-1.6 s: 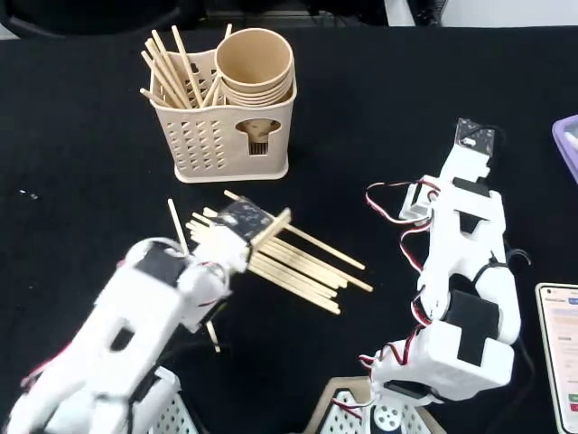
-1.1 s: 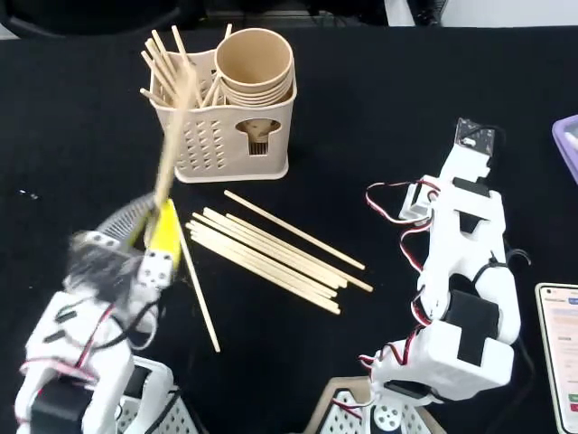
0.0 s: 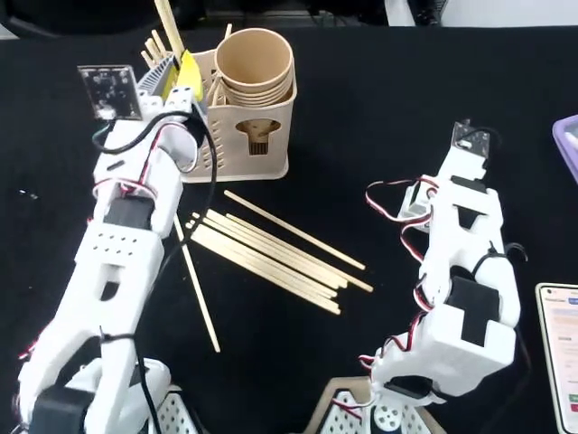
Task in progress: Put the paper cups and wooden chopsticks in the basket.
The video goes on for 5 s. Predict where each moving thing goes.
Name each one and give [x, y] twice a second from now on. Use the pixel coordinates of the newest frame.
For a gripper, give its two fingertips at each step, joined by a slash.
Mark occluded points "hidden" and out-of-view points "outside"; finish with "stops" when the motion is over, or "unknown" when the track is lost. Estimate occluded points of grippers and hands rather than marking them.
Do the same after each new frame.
wooden chopstick: [179, 49] [181, 50] [183, 52] [182, 63] [181, 75] [180, 88] stops
wooden chopstick: [182, 47] [184, 49] [187, 50] [186, 61] [185, 74] [184, 87] stops
wooden chopstick: [294, 230] [294, 230] [294, 230] [294, 230] [294, 230] [294, 230] [294, 230] [294, 230] [294, 230] [308, 235] [325, 242]
wooden chopstick: [300, 252] [300, 252] [300, 252] [300, 252] [300, 252] [300, 252] [299, 251] [299, 250] [298, 248] [312, 251] [330, 255]
left gripper: [173, 52]/[186, 51] [176, 53]/[188, 51] [178, 53]/[190, 51] [159, 98]/[173, 94] [133, 155]/[150, 148] [108, 211]/[128, 201] [104, 223]/[124, 212] stops
right gripper: [443, 208]/[453, 210] [443, 208]/[453, 210] [443, 208]/[453, 210] [425, 215]/[437, 213] [404, 223]/[417, 217] [382, 232]/[396, 222] [365, 241]/[379, 229] [349, 251]/[363, 237] [334, 260]/[346, 244] [340, 264]/[351, 249] [351, 267]/[362, 253]

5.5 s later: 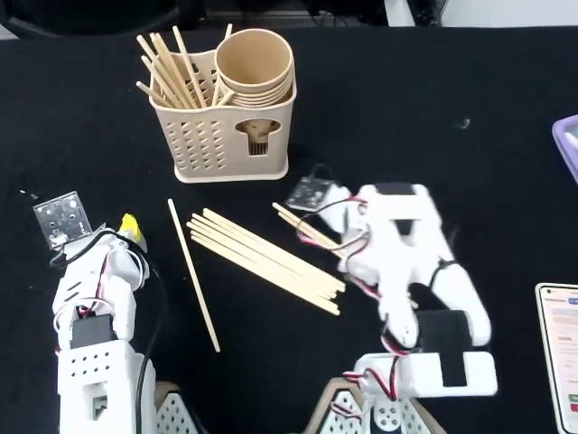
wooden chopstick: [341, 248] [341, 250] [347, 266] [339, 222] [383, 216] [398, 212] [397, 209] [397, 209] [395, 223] [400, 233] [358, 221]
wooden chopstick: [348, 259] [348, 259] [349, 271] [341, 227] [383, 221] [397, 216] [397, 213] [397, 213] [395, 227] [400, 237] [356, 225]
right gripper: [363, 269]/[372, 257] [334, 257]/[349, 241] [334, 264]/[340, 256] [336, 226]/[342, 218] [378, 219]/[386, 210] [383, 211]/[395, 199] [371, 203]/[387, 187] [368, 198]/[382, 182] [369, 212]/[378, 202] [374, 220]/[379, 212] [323, 189]/[332, 182]

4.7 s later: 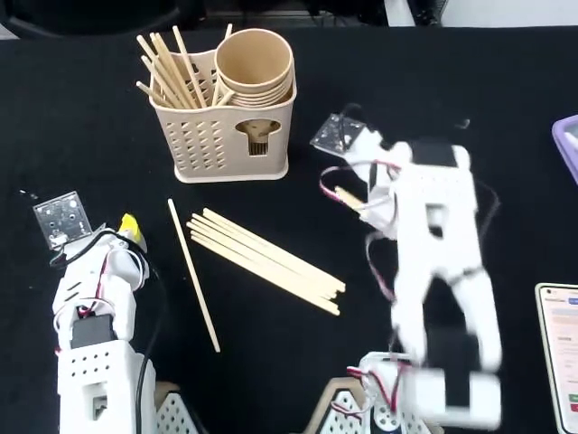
wooden chopstick: [405, 235] [327, 212] [264, 140] [202, 67] [181, 62] [182, 89] stops
wooden chopstick: [405, 239] [323, 215] [261, 143] [199, 71] [178, 66] [177, 94] stops
wooden chopstick: [275, 249] [275, 249] [275, 249] [275, 249] [275, 249] [275, 249] [275, 249] [275, 249] [275, 244] [296, 244] [316, 243]
wooden chopstick: [274, 251] [274, 251] [274, 251] [274, 251] [274, 251] [274, 251] [274, 251] [274, 251] [274, 248] [292, 253] [311, 259]
wooden chopstick: [265, 254] [265, 254] [265, 254] [265, 254] [265, 254] [265, 254] [265, 254] [265, 254] [265, 248] [279, 258] [294, 268]
right gripper: [376, 221]/[382, 212] [287, 168]/[298, 161] [231, 97]/[242, 92] [174, 26]/[187, 23] [171, 38]/[190, 28] [220, 101]/[242, 90] [251, 222]/[269, 210] [258, 253]/[273, 237] [255, 244]/[266, 231] [273, 246]/[284, 232] [291, 248]/[302, 233]

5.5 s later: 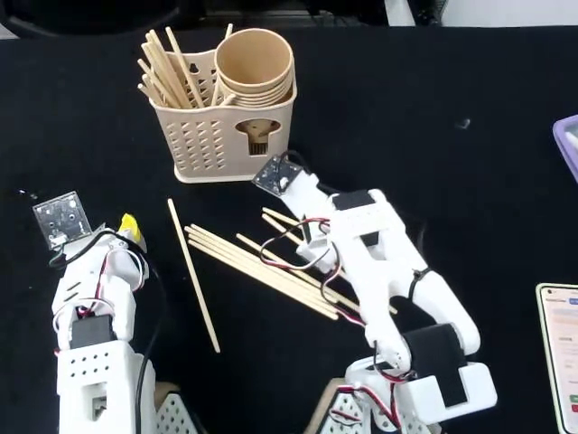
wooden chopstick: [336, 242] [334, 245] [332, 248] [331, 255] [333, 246] [276, 166] [194, 56] [181, 53] [182, 88] stops
wooden chopstick: [330, 264] [330, 264] [330, 263] [331, 262] [333, 251] [274, 170] [192, 59] [179, 57] [175, 100] stops
right gripper: [309, 250]/[320, 233] [305, 249]/[317, 232] [302, 248]/[314, 231] [305, 251]/[311, 241] [303, 233]/[310, 225] [242, 139]/[253, 131] [170, 21]/[185, 16] [159, 20]/[175, 13] [180, 57]/[204, 48] [236, 140]/[258, 127] [247, 219]/[266, 206]

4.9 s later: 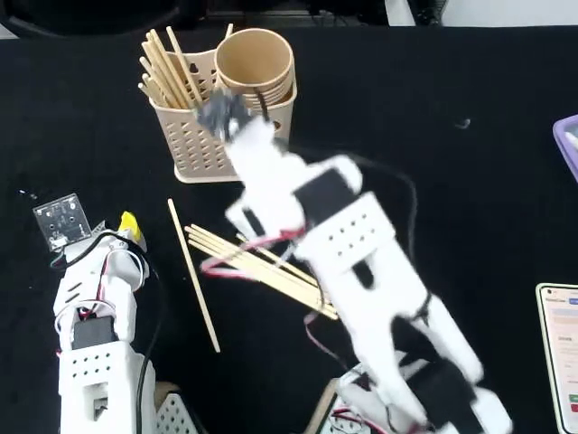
wooden chopstick: [308, 278] [312, 279] [315, 279] [320, 281] [323, 284] [324, 284] [332, 289] stops
wooden chopstick: [264, 263] [266, 260] [268, 256] [273, 255] [278, 254] [281, 252] [288, 249] [287, 250] [277, 241] [220, 149] [165, 55]
wooden chopstick: [261, 269] [265, 265] [269, 260] [274, 259] [280, 259] [283, 258] [289, 256] [286, 255] [275, 244] [217, 151] [162, 57]
wooden chopstick: [263, 276] [268, 271] [273, 267] stops
right gripper: [246, 215]/[266, 203] [253, 234]/[269, 221] [261, 253]/[273, 239] [275, 257]/[287, 243] [280, 254]/[293, 239] [255, 245]/[267, 230] [264, 243]/[274, 231] [264, 242]/[270, 233] [255, 233]/[260, 225] [196, 132]/[205, 123] [137, 26]/[150, 18]

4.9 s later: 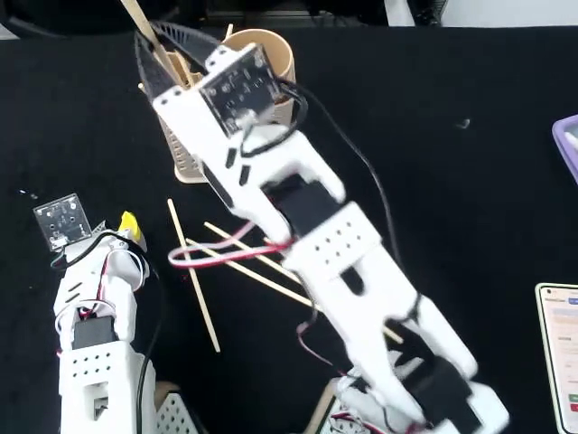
wooden chopstick: [332, 289] [332, 289] [332, 289] [332, 289] [332, 289] [332, 289] [329, 291] [332, 280] [280, 237] [241, 160] [202, 82]
wooden chopstick: [164, 58] [166, 45] [170, 72] [179, 91] stops
wooden chopstick: [162, 60] [163, 47] [163, 72] [174, 105] stops
wooden chopstick: [275, 266] [275, 266] [275, 266] [275, 266] [275, 266] [275, 265] [276, 261] [285, 242] [210, 191] [196, 118] [182, 45]
right gripper: [138, 32]/[152, 23] [132, 2]/[144, 0] [150, 54]/[172, 42] [211, 132]/[235, 118] [271, 231]/[289, 216] [305, 289]/[319, 273] [302, 280]/[309, 270] [300, 259]/[307, 250] [240, 217]/[247, 207] [204, 123]/[215, 115] [168, 30]/[182, 22]

